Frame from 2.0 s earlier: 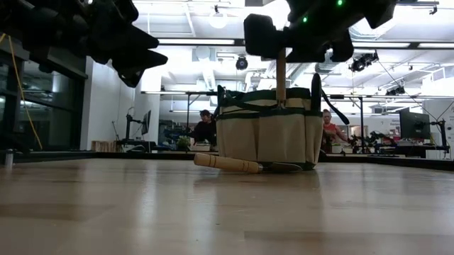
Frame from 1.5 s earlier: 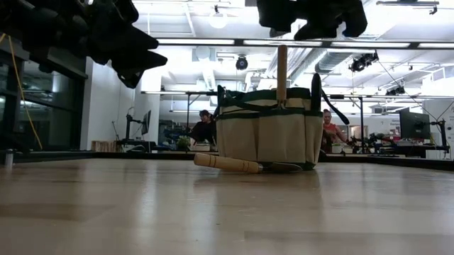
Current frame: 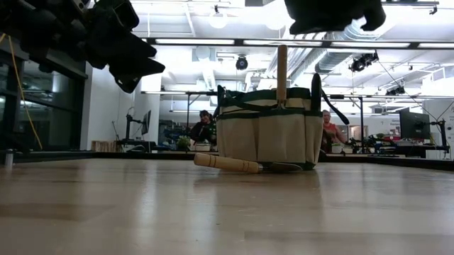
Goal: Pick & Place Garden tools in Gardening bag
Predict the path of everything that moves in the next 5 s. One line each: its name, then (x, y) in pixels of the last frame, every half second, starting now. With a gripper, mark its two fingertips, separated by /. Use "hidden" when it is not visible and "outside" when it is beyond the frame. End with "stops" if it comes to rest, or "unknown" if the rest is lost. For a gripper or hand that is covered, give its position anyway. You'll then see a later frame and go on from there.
robot's right gripper: (293, 30)/(293, 30) (300, 39)/(300, 39) (298, 32)/(298, 32) (275, 24)/(275, 24) (286, 15)/(286, 15) (293, 17)/(293, 17) (283, 20)/(283, 20) (278, 24)/(278, 24) (277, 49)/(277, 49) (277, 44)/(277, 44) (276, 39)/(276, 39)

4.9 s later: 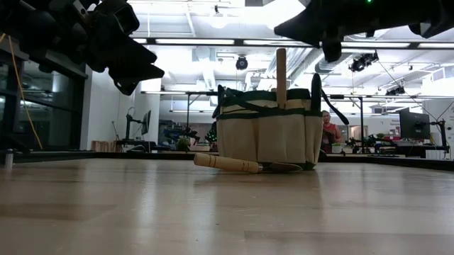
robot's right gripper: (275, 31)/(275, 31) (278, 48)/(278, 48) (280, 50)/(280, 50) (280, 39)/(280, 39) (282, 64)/(282, 64) (280, 75)/(280, 75) (279, 66)/(279, 66) (276, 58)/(276, 58) (276, 57)/(276, 57) (273, 42)/(273, 42) (278, 53)/(278, 53)

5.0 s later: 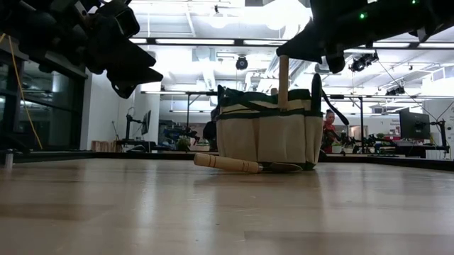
robot's left gripper: (162, 77)/(155, 63) (161, 77)/(155, 63) (161, 79)/(154, 66) (159, 82)/(153, 69) (159, 82)/(153, 69) (159, 82)/(153, 69) (159, 81)/(153, 69) (159, 82)/(153, 69) (160, 90)/(154, 78) (187, 129)/(183, 124) (201, 166)/(196, 170)
robot's right gripper: (278, 53)/(278, 53) (277, 61)/(277, 61) (277, 49)/(277, 49) (295, 32)/(298, 34) (290, 61)/(299, 68) (276, 73)/(286, 79) (276, 76)/(280, 79) (275, 58)/(284, 64) (279, 36)/(292, 50) (305, 17)/(319, 30) (316, 13)/(328, 28)

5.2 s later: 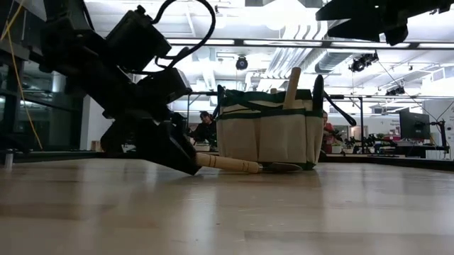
robot's left gripper: (202, 165)/(197, 171) (210, 156)/(203, 162) (211, 154)/(204, 159) (215, 148)/(213, 147) (226, 145)/(229, 143) (219, 153)/(224, 150) (219, 155)/(225, 148) (225, 149)/(233, 140) stops
robot's right gripper: (317, 18)/(329, 33) (316, 18)/(328, 34) (316, 18)/(328, 34) (317, 23)/(328, 39) (316, 23)/(327, 40) (316, 23)/(327, 40) (317, 25)/(328, 43) stops

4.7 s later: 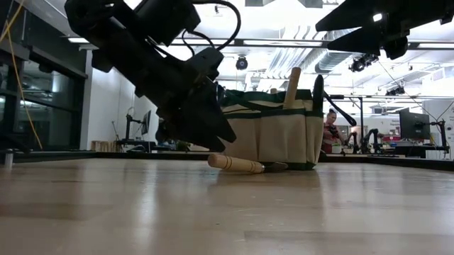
metal trowel with wooden handle: (248, 165) (247, 167) (245, 160) (243, 152) (243, 142) (253, 121) (263, 99) (268, 91) (270, 91) (277, 96) (299, 93)
robot's left gripper: (223, 149)/(233, 140) (225, 164)/(236, 158) (228, 180)/(238, 177) (222, 184)/(226, 183) (213, 133)/(216, 131) (224, 95)/(227, 92) (227, 92)/(230, 89) (229, 91)/(231, 87) (232, 88)/(235, 83) (228, 95)/(232, 88) (191, 89)/(193, 90)
robot's right gripper: (317, 28)/(328, 46) (317, 28)/(328, 46) (318, 32)/(327, 50) (318, 29)/(324, 50) outside/(305, 4) (270, 42)/(276, 35) (259, 98)/(267, 77) (255, 100)/(258, 87) (254, 98)/(255, 94) (254, 99)/(256, 97) (270, 104)/(272, 103)

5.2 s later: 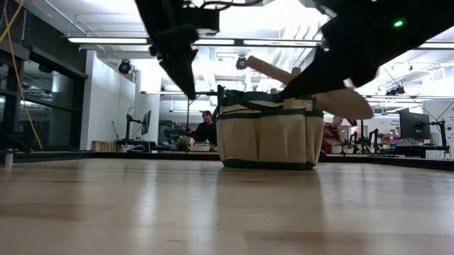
metal trowel with wooden handle: (311, 89) (338, 56) (330, 36) (321, 16) (316, 9) (316, 10) (295, 26) (259, 50) (237, 71) (240, 77) (244, 72)
robot's left gripper: (191, 95)/(193, 97) (235, 78)/(236, 77) outside outside outside outside outside (267, 8)/(268, 7) (251, 36)/(251, 35) (251, 42)/(250, 42) (255, 30)/(254, 30)
robot's right gripper: (283, 93)/(285, 93) (308, 50)/(308, 53) (320, 0)/(317, 5) outside outside outside outside outside/(301, 6) outside/(306, 9) stops

